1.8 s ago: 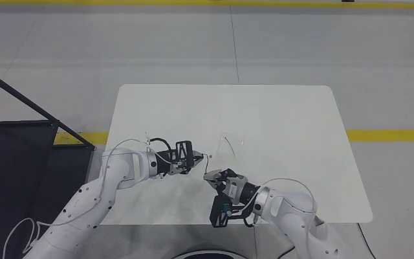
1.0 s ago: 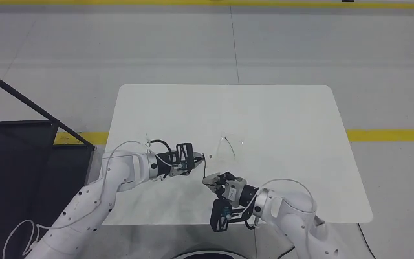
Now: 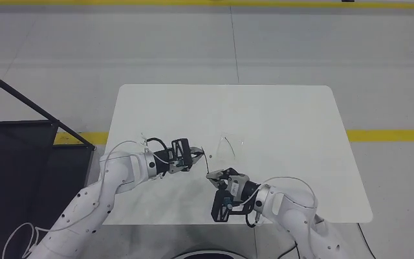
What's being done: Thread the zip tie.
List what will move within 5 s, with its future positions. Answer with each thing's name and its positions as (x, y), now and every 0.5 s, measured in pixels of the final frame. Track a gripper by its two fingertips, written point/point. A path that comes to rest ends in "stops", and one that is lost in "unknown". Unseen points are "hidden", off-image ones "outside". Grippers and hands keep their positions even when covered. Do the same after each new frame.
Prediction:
black zip tie: (206, 159) (206, 158) (206, 157) (205, 158) (200, 149) (200, 149) (201, 152) (201, 154) (202, 148) (202, 158) (199, 162)
left gripper: (203, 151)/(204, 153) (204, 151)/(204, 152) (205, 150)/(205, 152) (202, 147)/(202, 149) (201, 143)/(201, 145) (203, 143)/(202, 145) (203, 145)/(202, 147) (204, 146)/(203, 148) (200, 140)/(204, 148) (177, 120)/(194, 148) (172, 117)/(192, 150)
right gripper: (207, 174)/(206, 176) (207, 173)/(206, 175) (208, 170)/(207, 174) (213, 163)/(209, 175) (228, 150)/(211, 187) (227, 148)/(208, 188) (211, 146)/(200, 165) (205, 148)/(202, 153) (205, 149)/(204, 151) (207, 155)/(205, 157) (202, 163)/(200, 166)

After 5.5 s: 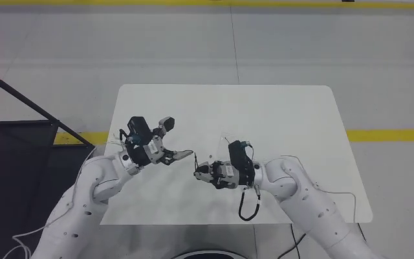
black zip tie: (196, 163) (197, 156) (196, 150) (195, 145) (195, 143) (194, 143) (194, 142) (197, 141) (200, 143) (205, 148) (210, 153)
left gripper: (173, 119)/(193, 152) (175, 118)/(192, 151) (181, 123)/(193, 147) (190, 134)/(193, 142) (191, 137)/(193, 142) (192, 137)/(193, 140) (193, 140)/(193, 142) (197, 144)/(197, 146) (200, 150)/(200, 152) (202, 158)/(202, 159) (205, 166)/(205, 168)
right gripper: (195, 171)/(193, 174) (197, 170)/(195, 173) (197, 170)/(194, 173) (196, 170)/(193, 172) (196, 169)/(194, 170) (196, 169)/(193, 171) (198, 166)/(196, 168) (204, 160)/(201, 160) (211, 152)/(209, 152) (218, 146)/(216, 146) (223, 142)/(221, 141)

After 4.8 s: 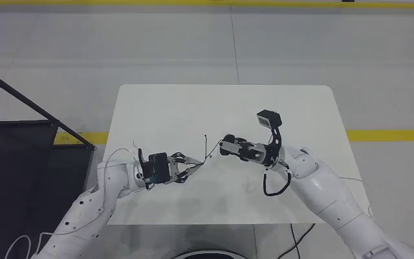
black zip tie: (208, 151) (213, 156) (217, 157) (216, 149) (215, 141) (220, 139) (227, 141) (235, 144) (239, 144) (243, 145) (239, 144)
left gripper: (204, 163)/(204, 164) (206, 172)/(206, 174) (206, 179)/(206, 181) (205, 169)/(207, 179) (205, 158)/(207, 178) (199, 150)/(204, 177) (190, 143)/(198, 176) (180, 135)/(191, 175) stops
right gripper: (221, 144)/(219, 144) (226, 139)/(225, 138) (230, 136)/(228, 135) (230, 139)/(229, 139) (230, 142)/(229, 142) (232, 146)/(230, 145) (235, 149)/(233, 149) (237, 152)/(235, 152) (242, 155)/(240, 155) (246, 157)/(244, 158) (240, 155)/(239, 157)

